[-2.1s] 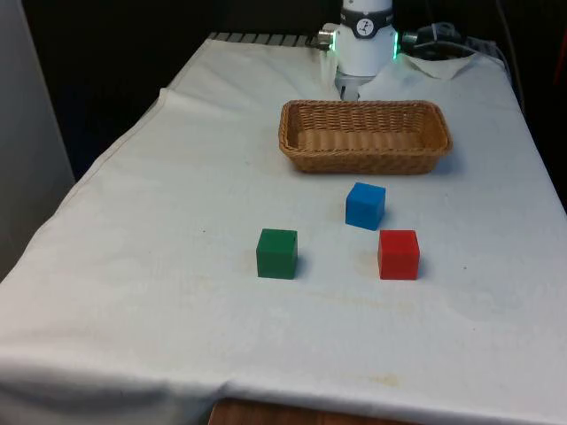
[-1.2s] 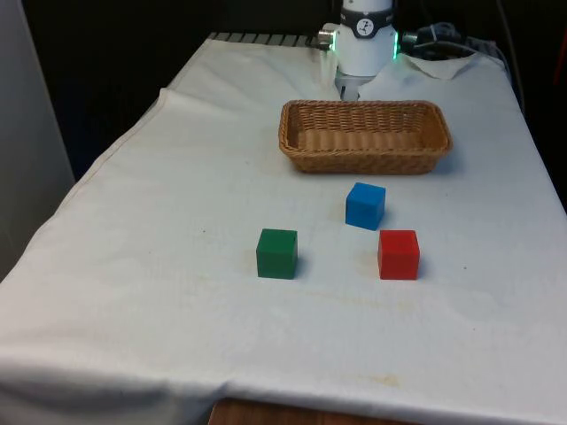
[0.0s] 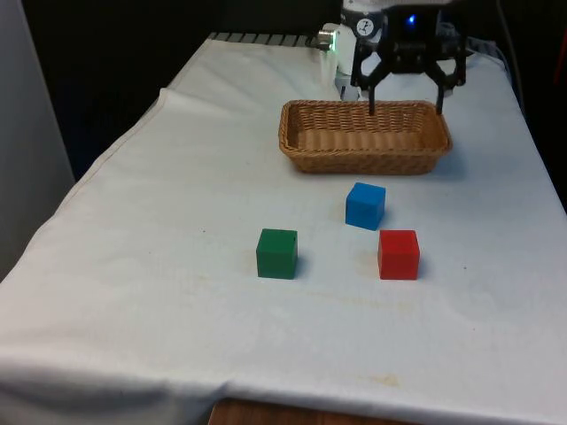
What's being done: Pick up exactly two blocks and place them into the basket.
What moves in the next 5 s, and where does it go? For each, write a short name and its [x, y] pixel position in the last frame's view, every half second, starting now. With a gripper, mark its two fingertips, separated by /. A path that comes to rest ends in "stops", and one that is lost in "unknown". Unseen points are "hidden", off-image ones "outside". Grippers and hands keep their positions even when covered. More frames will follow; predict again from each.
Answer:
blue cube: [365, 206] [365, 206] [365, 206] [365, 206] [364, 207] [363, 201] [366, 172] [373, 131] [381, 92] [396, 79] [415, 81]
black two-finger gripper: [372, 114]/[439, 113] [367, 146]/[432, 148] [348, 177]/[409, 181] [335, 202]/[394, 209] [340, 213]/[386, 219] [344, 209]/[380, 214] [347, 181]/[384, 185] [353, 142]/[392, 144] [362, 104]/[400, 104] [377, 92]/[414, 91] [396, 94]/[432, 93]

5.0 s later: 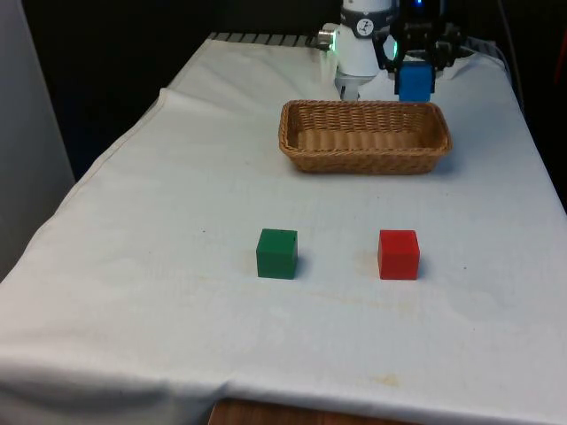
blue cube: [415, 81] [417, 101] [413, 118] [411, 125] [408, 128] [406, 135] stops
black two-finger gripper: [396, 94]/[432, 93] [399, 112]/[434, 112] [395, 129]/[430, 131] [392, 134]/[428, 136] [388, 133]/[428, 135] [384, 123]/[437, 123] [395, 105]/[449, 102] [414, 96]/[472, 92] [429, 110]/[491, 106] [430, 132]/[494, 129] [410, 155]/[475, 154]

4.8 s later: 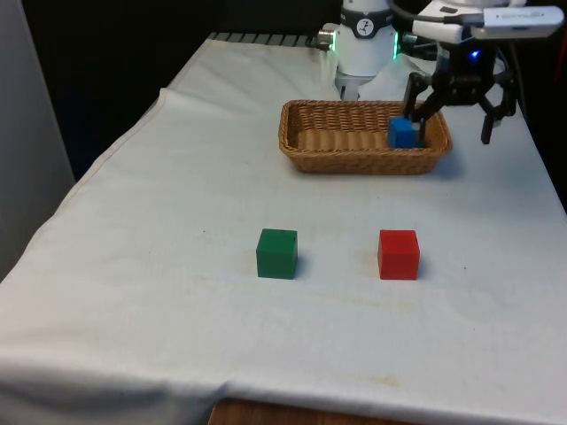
red cube: [399, 255] [399, 255] [399, 255] [399, 255] [399, 255] [397, 255] [391, 255] [384, 242] [378, 205] [366, 162] [357, 126]
black two-finger gripper: [420, 145]/[485, 143] [395, 169]/[461, 169] [390, 197]/[459, 198] [372, 226]/[442, 230] [357, 248]/[428, 254] [353, 258]/[420, 264] [358, 264]/[412, 269] [361, 254]/[404, 259] [355, 217]/[398, 222] [343, 173]/[388, 178] [334, 135]/[378, 139]

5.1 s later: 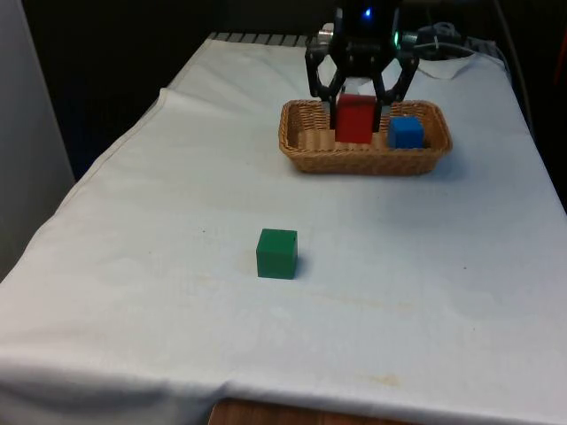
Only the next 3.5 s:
red cube: [355, 119] [354, 96] [356, 85] [352, 98] [347, 117] [345, 128] [345, 135] [345, 136]
black two-finger gripper: [332, 128]/[376, 131] [332, 105]/[374, 107] [335, 93]/[375, 95] [333, 105]/[370, 107] [330, 124]/[365, 126] [325, 135]/[365, 137] [320, 140]/[370, 142] [325, 122]/[381, 123]

